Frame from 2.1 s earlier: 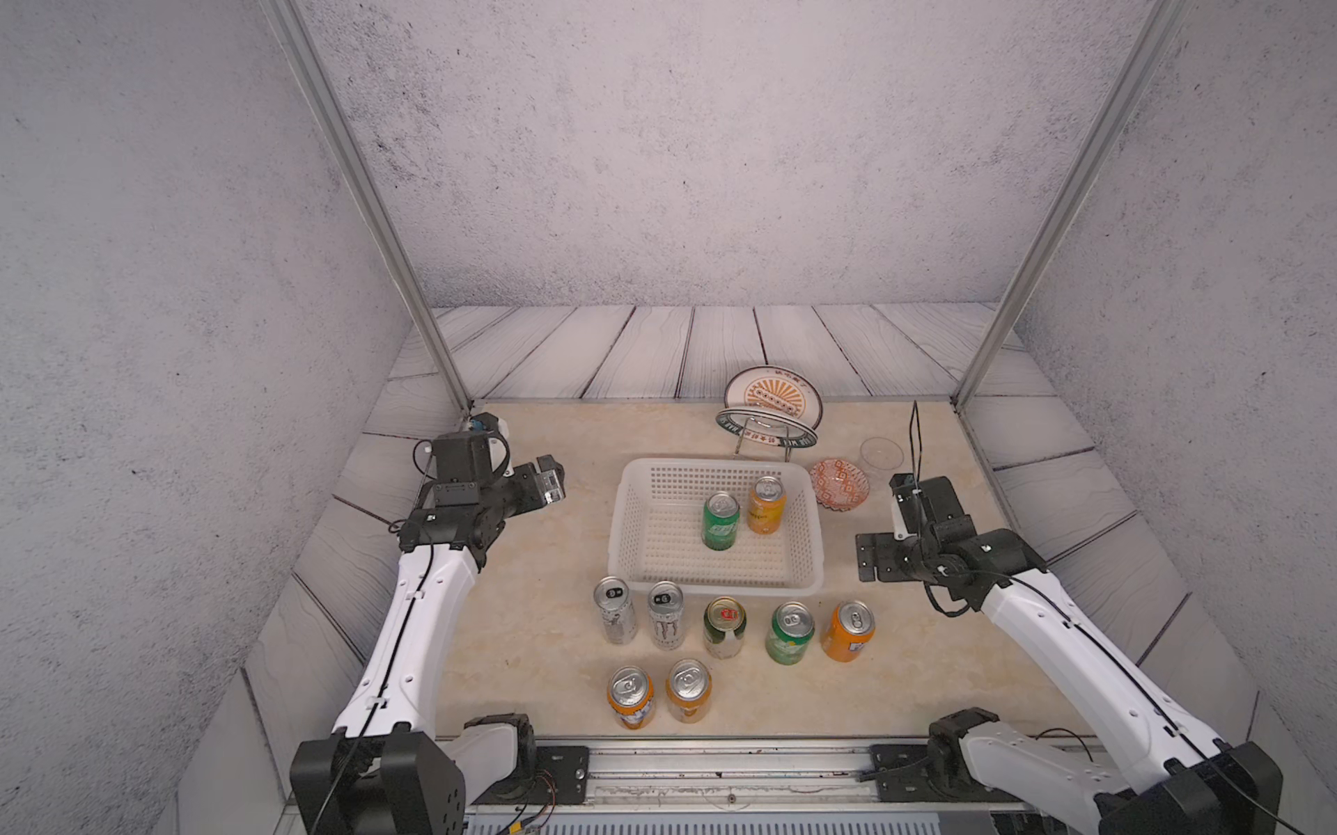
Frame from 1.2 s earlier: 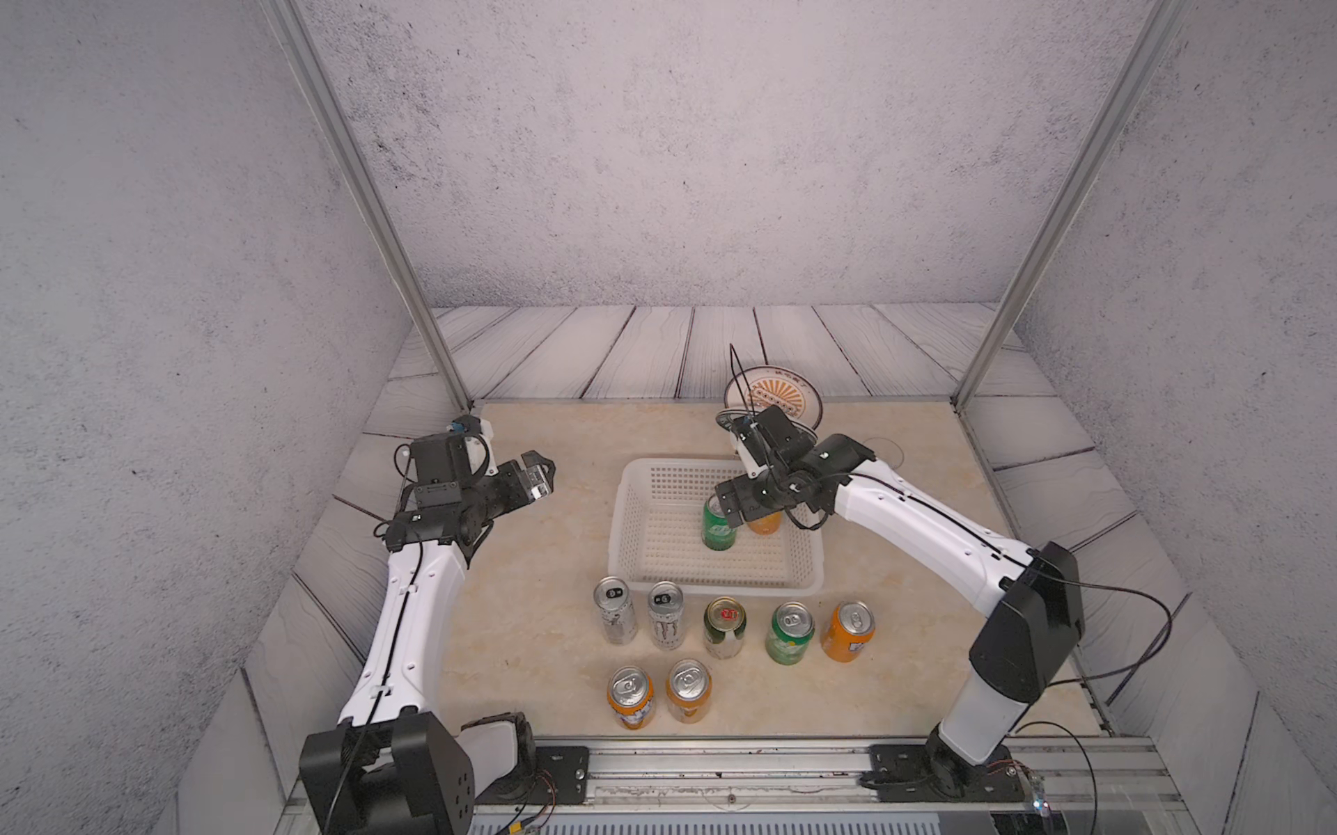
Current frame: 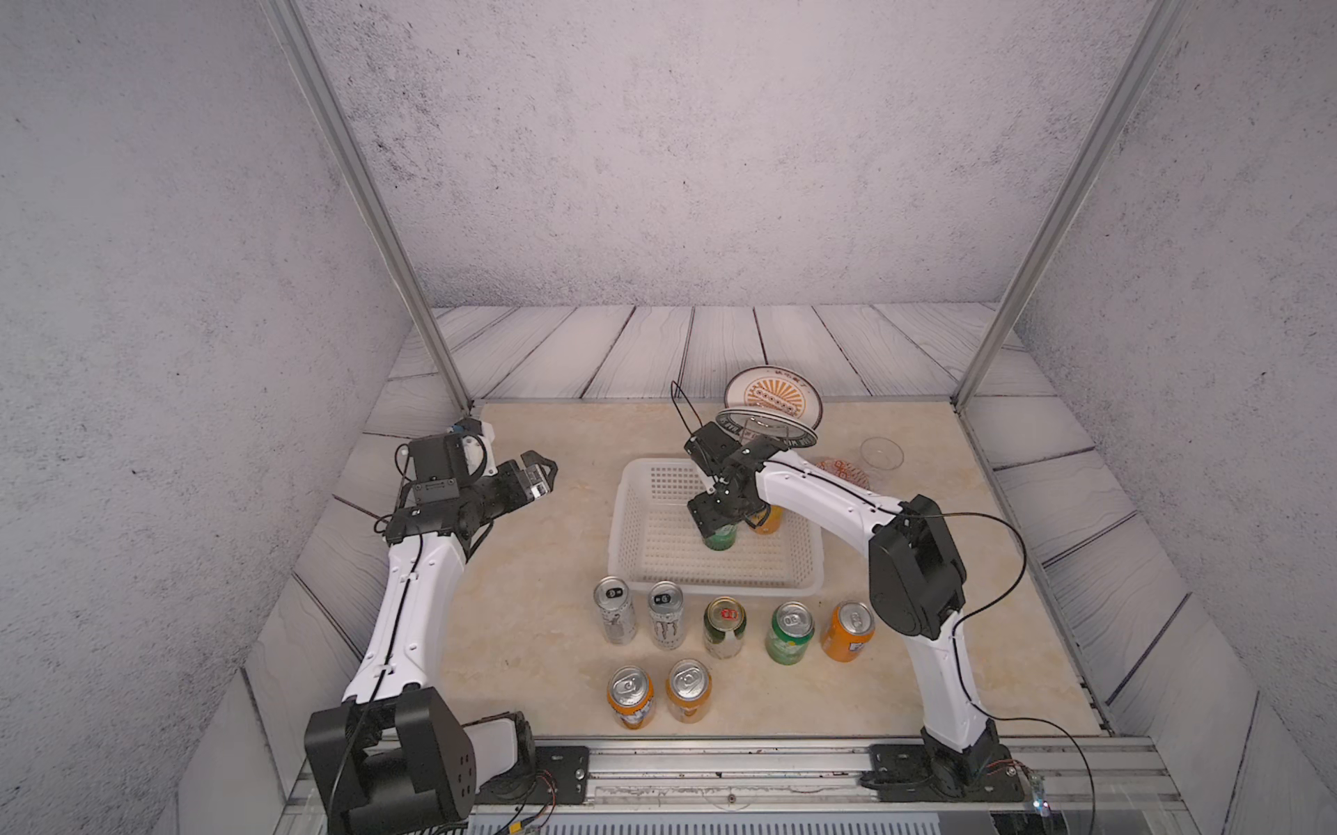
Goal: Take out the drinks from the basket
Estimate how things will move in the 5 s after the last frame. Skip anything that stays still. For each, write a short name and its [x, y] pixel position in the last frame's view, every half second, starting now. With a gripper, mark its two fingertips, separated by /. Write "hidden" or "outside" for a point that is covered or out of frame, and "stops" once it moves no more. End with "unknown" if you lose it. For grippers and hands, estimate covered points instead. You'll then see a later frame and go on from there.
green soda can: [721, 520] [721, 520] [724, 520] [727, 526] [735, 562] [752, 624] hidden hidden hidden hidden hidden
robot's right gripper: [700, 527]/[735, 511] [702, 527]/[734, 512] [708, 530]/[740, 513] [710, 529]/[745, 507] [724, 565]/[760, 536] [741, 631]/[777, 601] [741, 669]/[778, 642] [744, 682]/[781, 659] [741, 686]/[778, 662] [739, 690]/[780, 663] [730, 683]/[784, 650]

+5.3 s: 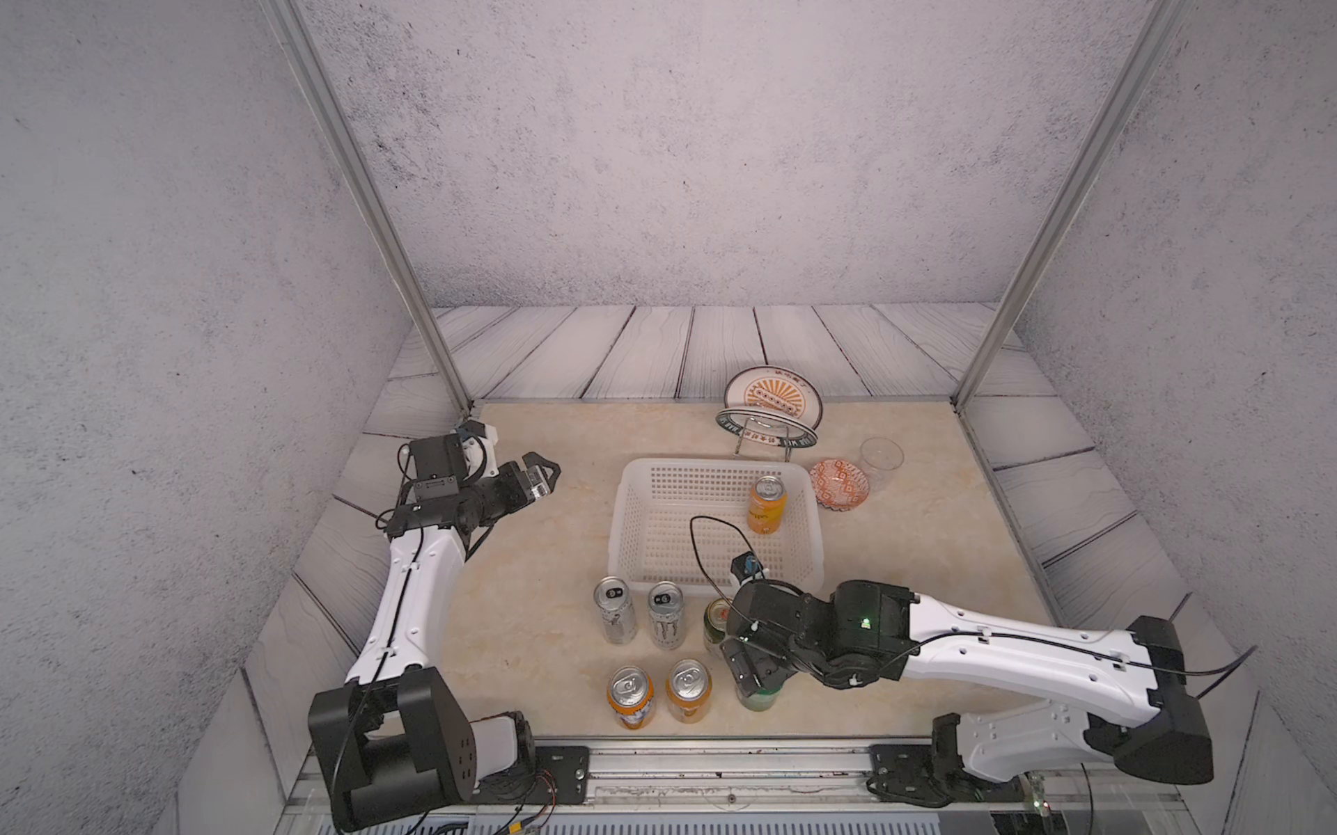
orange soda can: [767, 503] [767, 503] [767, 503] [767, 503] [767, 503] [767, 503] [769, 509] [780, 516] [793, 559] [810, 615] [829, 666]
robot's right gripper: [729, 660]/[785, 626] [761, 581]/[819, 554] [761, 521]/[815, 503] [743, 497]/[792, 481] [740, 505]/[785, 491] [747, 507]/[781, 496] [749, 511]/[783, 500] [760, 513]/[796, 498] [781, 550]/[820, 530] [797, 617]/[839, 594] [813, 664]/[857, 647]

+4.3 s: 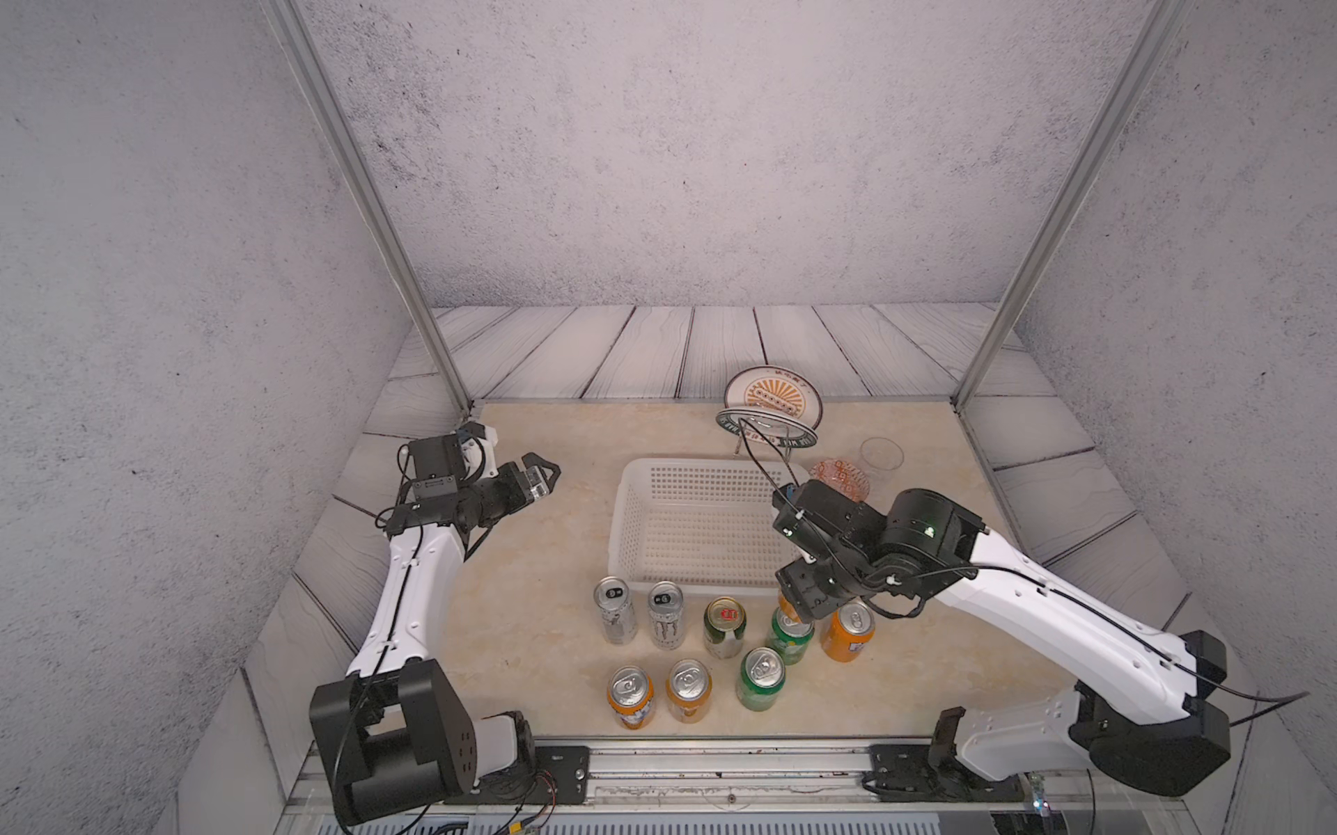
orange soda can: [802, 595] [822, 646] [829, 677] hidden hidden hidden hidden [829, 687] stops
robot's right gripper: [788, 593]/[829, 569] [808, 650]/[852, 630] [812, 676]/[855, 662] [806, 683]/[848, 672] [808, 688]/[850, 678] [802, 685]/[852, 673] [801, 652]/[862, 636] [830, 574]/[894, 559] [872, 506]/[939, 502] [900, 507]/[961, 516] [884, 524]/[939, 532]

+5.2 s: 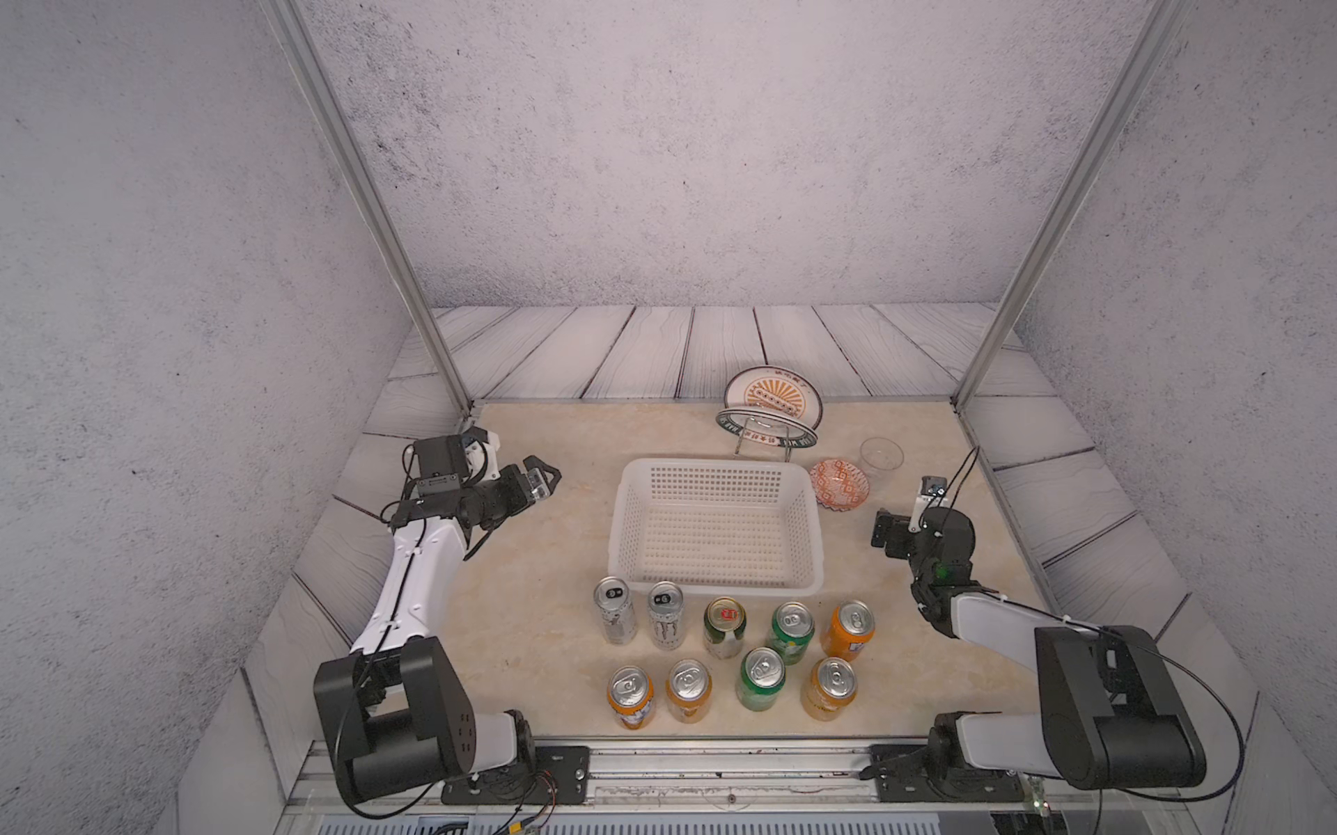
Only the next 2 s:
robot's left gripper: [520, 498]/[559, 474] [520, 497]/[558, 473] [492, 506]/[538, 484] [485, 535]/[534, 517] [507, 521]/[557, 514]

